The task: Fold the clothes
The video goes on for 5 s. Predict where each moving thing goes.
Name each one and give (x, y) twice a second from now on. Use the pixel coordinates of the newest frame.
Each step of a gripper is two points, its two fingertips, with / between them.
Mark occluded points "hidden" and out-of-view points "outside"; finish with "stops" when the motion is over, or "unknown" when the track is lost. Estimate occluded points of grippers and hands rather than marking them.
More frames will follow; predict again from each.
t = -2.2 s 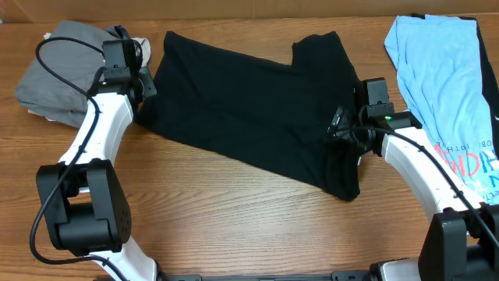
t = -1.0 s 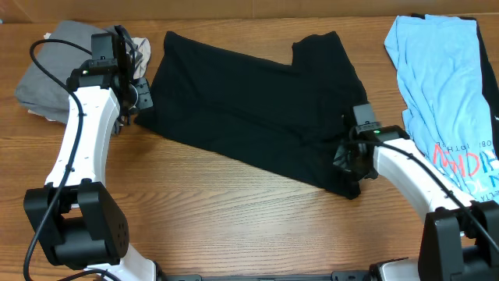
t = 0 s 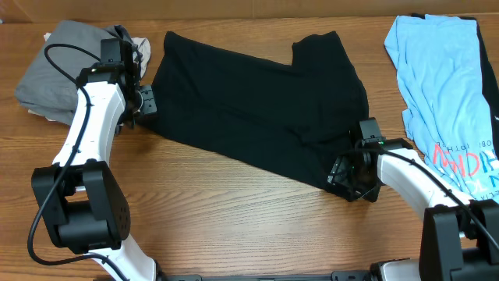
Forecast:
black t-shirt: (263, 112) (273, 116) (281, 119) (281, 119) (279, 121) (275, 124) (268, 128) stops
robot's left gripper: (130, 115)/(150, 110) (130, 115)/(151, 110) (140, 130)/(161, 124) (161, 124)/(164, 123) (166, 135)/(166, 135) (155, 161)/(156, 161) (144, 179)/(154, 176) (126, 78)/(165, 72) (145, 75)/(175, 74) (144, 80)/(171, 78) (147, 83)/(169, 79)
robot's right gripper: (334, 183)/(359, 193) (361, 183)/(371, 190) (373, 158)/(403, 181) (388, 108)/(421, 129) (379, 108)/(411, 125) (379, 109)/(411, 126) (377, 117)/(412, 133) (385, 80)/(425, 94) (353, 79)/(391, 88) (353, 74)/(391, 82) (344, 66)/(380, 72)

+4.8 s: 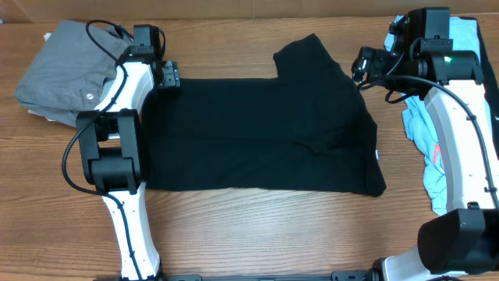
black t-shirt: (267, 129) (263, 129) (260, 131) (259, 131) (259, 131) (259, 131) (259, 131) (259, 131) (259, 131) (259, 132) (259, 135)
robot's left gripper: (145, 81)/(170, 77) (153, 86)/(161, 84) (147, 89)/(147, 89) (154, 93)/(154, 93) (155, 91)/(156, 91) (155, 91)/(156, 91) (155, 91)/(156, 91) (155, 91)/(155, 90) (154, 91)/(154, 91) (150, 93)/(150, 93) (143, 90)/(143, 90)
robot's right gripper: (352, 71)/(390, 79) (323, 70)/(356, 73) (324, 61)/(351, 63) (323, 38)/(352, 36) (309, 44)/(334, 42) (292, 52)/(315, 49) (278, 51)/(301, 47) (281, 43)/(304, 38) (294, 41)/(302, 40) (310, 44)/(310, 44) (317, 37)/(317, 37)

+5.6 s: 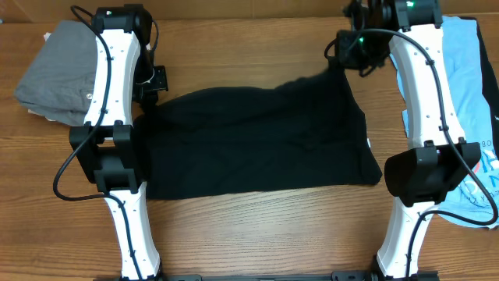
black t-shirt: (259, 139) (261, 147) (264, 155) (264, 157) (264, 157) (264, 157) (263, 157) (259, 157) (257, 153) (256, 150) (255, 147)
robot's left gripper: (152, 106)/(152, 105) (158, 127)/(158, 127) (149, 143)/(149, 143) (149, 165)/(154, 164) (133, 173)/(167, 172) (120, 146)/(157, 139) (136, 168)/(167, 160) (140, 165)/(155, 162) (148, 164)/(149, 164) (142, 126)/(143, 126) (186, 118)/(187, 118)
robot's right gripper: (338, 69)/(338, 69) (346, 90)/(346, 90) (350, 122)/(350, 122) (358, 141)/(367, 143) (361, 136)/(381, 141) (360, 136)/(381, 142) (358, 134)/(380, 140) (358, 134)/(380, 139) (354, 127)/(367, 131) (334, 130)/(335, 131) (334, 130)/(335, 131)

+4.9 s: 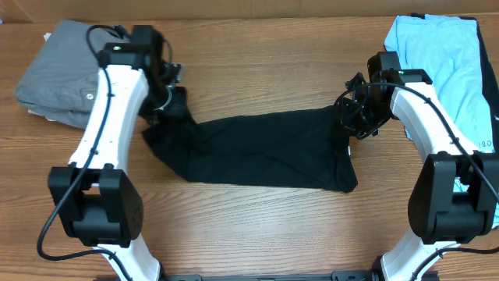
black t-shirt: (254, 147) (259, 147) (265, 148) (269, 148) (270, 149) (271, 149) (271, 150) (274, 150) (286, 151) (298, 152) (311, 152)
robot's left gripper: (177, 117)/(177, 117) (218, 134)/(219, 134) (231, 137)/(254, 142) (185, 131)/(201, 134) (204, 152)/(205, 153) (239, 154)/(241, 154) (257, 157)/(258, 157) (218, 81)/(226, 82) (184, 79)/(200, 81) (180, 80)/(198, 82) (178, 79)/(197, 82)
robot's right gripper: (333, 131)/(335, 131) (342, 129)/(345, 130) (341, 128)/(347, 130) (340, 127)/(348, 130) (340, 126)/(348, 129) (340, 126)/(348, 129) (336, 127)/(352, 132) (330, 135)/(360, 146) (326, 145)/(349, 153) (328, 153)/(328, 153) (371, 148)/(371, 148)

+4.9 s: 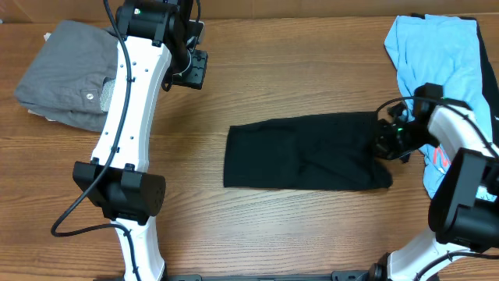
black t-shirt: (307, 152) (300, 153) (270, 159) (237, 169) (232, 169) (232, 167) (232, 167) (230, 168) (217, 183) (209, 192) (209, 191)
robot's left gripper: (179, 79)/(198, 82) (168, 74)/(192, 77) (140, 64)/(170, 65) (136, 62)/(166, 62) (132, 63)/(162, 63) (129, 64)/(160, 63) (129, 64)/(160, 63) (129, 63)/(159, 63) (113, 59)/(143, 57) (105, 61)/(136, 57) (106, 61)/(137, 57)
robot's right gripper: (365, 151)/(365, 151) (344, 132)/(344, 132) (256, 153)/(256, 153) (209, 183)/(219, 177) (234, 166)/(247, 160) (248, 146)/(272, 134) (244, 145)/(258, 139) (245, 158)/(245, 158) (199, 208)/(200, 207) (221, 182)/(241, 168) (249, 186)/(258, 179)

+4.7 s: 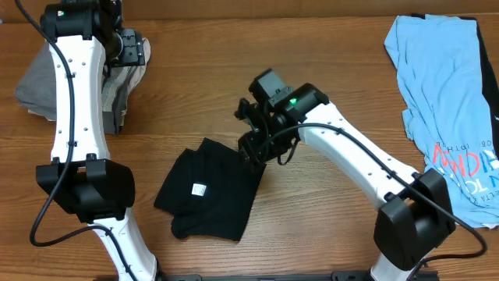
black t-shirt: (209, 191) (209, 191) (209, 191) (209, 191) (209, 191) (209, 191) (216, 186) (235, 173) (253, 159) (260, 154) (260, 154)
robot's left gripper: (105, 61)/(137, 57) (107, 61)/(138, 57) (109, 64)/(140, 60) (109, 64)/(141, 61) (109, 64)/(141, 61) (109, 65)/(140, 61) (111, 64)/(142, 60) (111, 64)/(142, 60) (112, 65)/(142, 61) (138, 73)/(167, 69) (228, 124)/(253, 131)
robot's right gripper: (242, 165)/(256, 159) (247, 183)/(262, 169) (261, 164)/(278, 156) (253, 173)/(267, 166) (260, 171)/(260, 171) (266, 167)/(278, 163) (253, 178)/(270, 170) (262, 174)/(263, 174) (292, 139)/(292, 139) (305, 98)/(335, 97) (337, 86)/(369, 98)

